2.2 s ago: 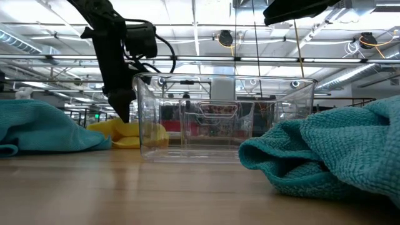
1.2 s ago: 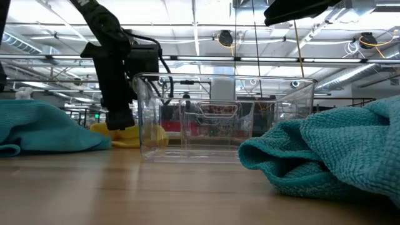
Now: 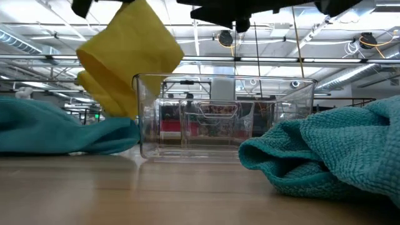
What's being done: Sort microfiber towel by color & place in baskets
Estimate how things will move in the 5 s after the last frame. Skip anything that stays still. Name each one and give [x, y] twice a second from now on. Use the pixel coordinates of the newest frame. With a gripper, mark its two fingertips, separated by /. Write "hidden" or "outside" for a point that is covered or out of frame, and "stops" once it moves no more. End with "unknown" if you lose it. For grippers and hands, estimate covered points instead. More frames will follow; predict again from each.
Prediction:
yellow microfiber towel: [127, 63] [125, 46] [143, 36] [183, 34] [203, 30] [205, 26] [205, 26] [205, 26] [205, 25] [207, 20] [209, 20]
robot's left gripper: outside outside outside outside [164, 14]/[174, 4] [177, 12]/outside [192, 16]/[200, 10] [195, 3]/[196, 2] outside outside outside
robot's right gripper: outside/[192, 14] [174, 15]/[179, 29] [178, 7]/[178, 7] outside outside outside outside [228, 0]/[228, 0] outside outside outside

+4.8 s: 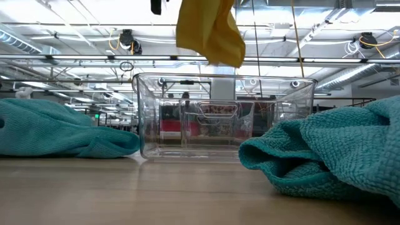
yellow microfiber towel: [209, 20] [209, 20] [224, 25] [238, 30] [248, 51] [242, 91] [224, 130] stops
robot's left gripper: outside outside [202, 6]/outside [170, 24]/[173, 19] [167, 17]/[171, 10] [167, 17]/[171, 10] [167, 17]/[170, 10] [166, 20]/[169, 14] [167, 18]/[170, 10] [167, 18]/[170, 9] [183, 2]/outside
robot's right gripper: outside [205, 1]/[214, 21] [216, 14]/[216, 15] outside [239, 44]/[239, 45] [238, 78]/[239, 80] [242, 66]/[245, 74] [372, 19]/[356, 43] outside outside outside

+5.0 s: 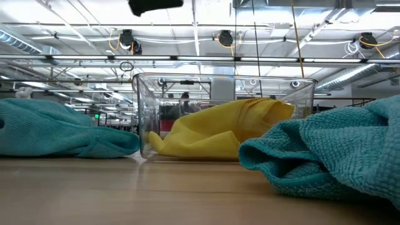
yellow microfiber towel: hidden [305, 9] [261, 9] [217, 9] [225, 7] [230, 12] [220, 20] [218, 19] [214, 26] [207, 43] [204, 65]
robot's left gripper: [183, 2]/outside outside outside outside outside outside outside outside outside outside outside
robot's right gripper: outside outside outside outside outside outside outside outside outside outside [223, 34]/[223, 34]

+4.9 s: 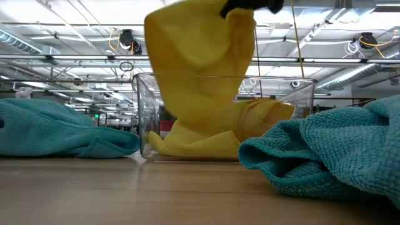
yellow microfiber towel: [201, 58] [216, 92] [222, 92] [229, 96] [232, 103] [231, 109] stops
robot's left gripper: outside outside outside outside outside outside [176, 6]/[174, 5] [161, 33]/[159, 32] [85, 93]/[78, 89] [50, 139]/[23, 142] [65, 134]/[64, 134]
robot's right gripper: [224, 20]/[224, 20] [241, 72]/[243, 74] [261, 64]/[262, 68] [259, 51]/[258, 53] [246, 94]/[246, 94] [245, 83]/[245, 83] [239, 104]/[239, 104] [234, 83]/[234, 83] [253, 65]/[253, 65] stops

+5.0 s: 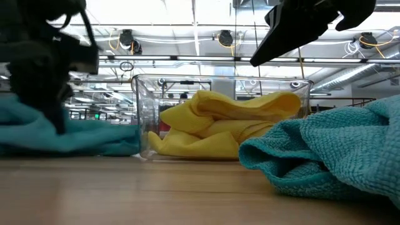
teal microfiber towel: [53, 133] [97, 74] [141, 16] [143, 10] [146, 6] [147, 5] [149, 7] [162, 14] [186, 22] [210, 47] [214, 85]
robot's left gripper: [65, 134]/[64, 134] [126, 44]/[127, 44] outside outside outside outside outside outside outside outside outside
robot's right gripper: [250, 65]/[250, 65] [248, 64]/[248, 64] [213, 13]/[214, 13] outside outside/[180, 2] outside outside outside outside/[191, 0] [217, 19]/[218, 18] [214, 74]/[215, 74]

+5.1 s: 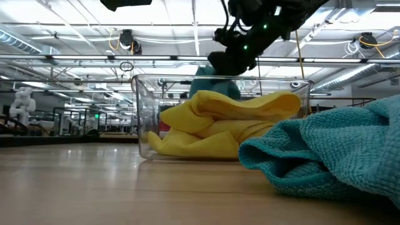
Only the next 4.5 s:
teal microfiber towel: [214, 92] [215, 101] [216, 106] hidden hidden hidden hidden hidden hidden hidden
robot's left gripper: outside [152, 1]/outside [152, 2]/outside [150, 7]/outside [150, 5]/outside outside outside [192, 2]/outside outside outside
robot's right gripper: [213, 80]/[214, 80] [211, 95]/[219, 94] [213, 89]/[221, 90] [213, 85]/[219, 86] [215, 112]/[215, 112] [212, 75]/[212, 75] [215, 35]/[215, 35] [224, 37]/[224, 37] [227, 35]/[227, 36] [228, 39]/[228, 39]

